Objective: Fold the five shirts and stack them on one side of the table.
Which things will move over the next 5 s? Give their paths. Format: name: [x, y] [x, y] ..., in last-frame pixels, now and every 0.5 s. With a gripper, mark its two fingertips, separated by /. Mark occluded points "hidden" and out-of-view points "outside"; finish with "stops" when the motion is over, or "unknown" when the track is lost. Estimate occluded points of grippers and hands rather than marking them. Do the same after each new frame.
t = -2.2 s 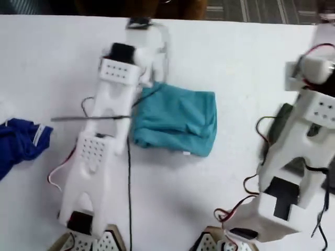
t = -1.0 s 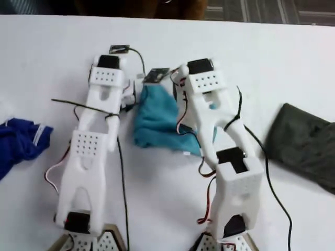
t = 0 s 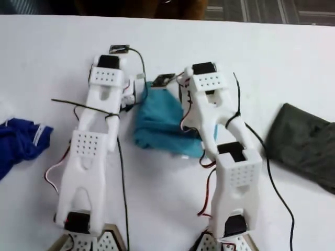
left gripper: [128, 111]/[120, 109] [128, 111]/[120, 109] [115, 109]/[107, 108] [106, 108]/[98, 107] [102, 108]/[94, 107] [102, 108]/[94, 107] [97, 108]/[89, 107] [91, 108]/[83, 108] [88, 108]/[80, 108] stops
right gripper: [194, 129]/[202, 126] [192, 127]/[200, 124] [191, 137]/[199, 134] [187, 131]/[196, 127] [170, 127]/[179, 122] [148, 124]/[156, 120] [148, 127]/[156, 123] [149, 137]/[157, 132] [146, 132]/[155, 126] [145, 130]/[153, 125] [148, 120]/[156, 115]

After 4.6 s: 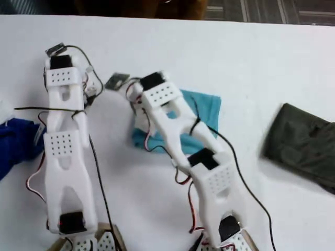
left gripper: [87, 107]/[79, 107] [87, 107]/[79, 107] [86, 107]/[79, 107] [86, 107]/[79, 107] [86, 107]/[79, 107] [86, 107]/[79, 107] [77, 108]/[69, 108] [60, 109]/[53, 110] [50, 109]/[43, 111] stops
right gripper: [146, 130]/[153, 125] [148, 117]/[156, 112] [151, 104]/[159, 99] [153, 97]/[161, 92] [182, 95]/[190, 91] [205, 95]/[214, 92] [190, 109]/[198, 105] [157, 131]/[166, 126] [137, 144]/[146, 138] [135, 141]/[143, 135] [133, 138]/[141, 132]

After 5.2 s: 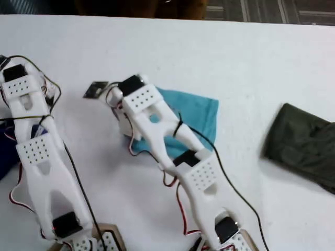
right gripper: [132, 137]/[140, 131] [133, 139]/[141, 133] [133, 146]/[141, 140] [130, 143]/[138, 137] [136, 140]/[145, 134] [149, 141]/[157, 135] [156, 146]/[164, 140] [153, 155]/[161, 150] [154, 156]/[161, 151] [147, 142]/[155, 136] [163, 135]/[172, 130]

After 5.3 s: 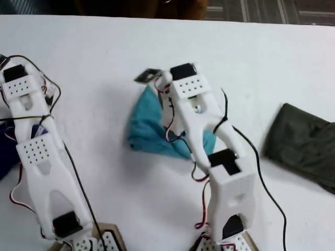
right gripper: [176, 133]/[185, 129] [199, 132]/[208, 129] [157, 126]/[165, 121] [144, 132]/[153, 127] [132, 139]/[140, 133] [134, 142]/[142, 136] [132, 142]/[140, 136] [129, 146]/[137, 141] [129, 148]/[137, 142] [127, 147]/[135, 141] [127, 144]/[135, 138]

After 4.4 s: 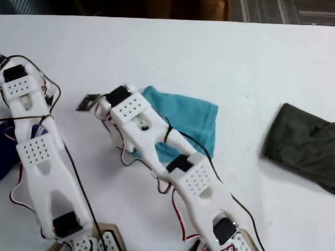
right gripper: [127, 147]/[135, 142] [127, 145]/[135, 139] [127, 142]/[135, 136] [126, 141]/[134, 135] [140, 104]/[149, 98] [143, 99]/[151, 94] [144, 86]/[153, 82] [169, 96]/[178, 92] [191, 145]/[203, 141] [194, 156]/[207, 152] [197, 115]/[213, 112]

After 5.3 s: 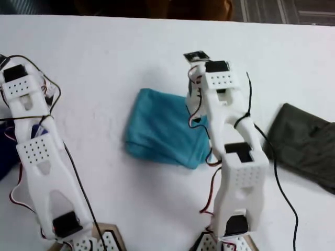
folded teal shirt: [171, 129] [171, 129] [171, 128] [191, 119] [251, 118] [302, 142] [316, 154] stops
left gripper: [49, 110]/[41, 111] [49, 110]/[41, 111] [49, 110]/[41, 111] [49, 110]/[41, 111] [49, 110]/[41, 111] [49, 110]/[41, 111] [50, 109]/[42, 110] [55, 104]/[47, 106] [60, 102]/[51, 103] [44, 112]/[35, 113] [31, 124]/[21, 127]
right gripper: [194, 116]/[211, 114] [196, 121]/[207, 118] [198, 121]/[206, 119] [219, 112]/[226, 111] [278, 110]/[285, 112] outside outside outside outside [307, 156]/[316, 158] [294, 164]/[304, 165]

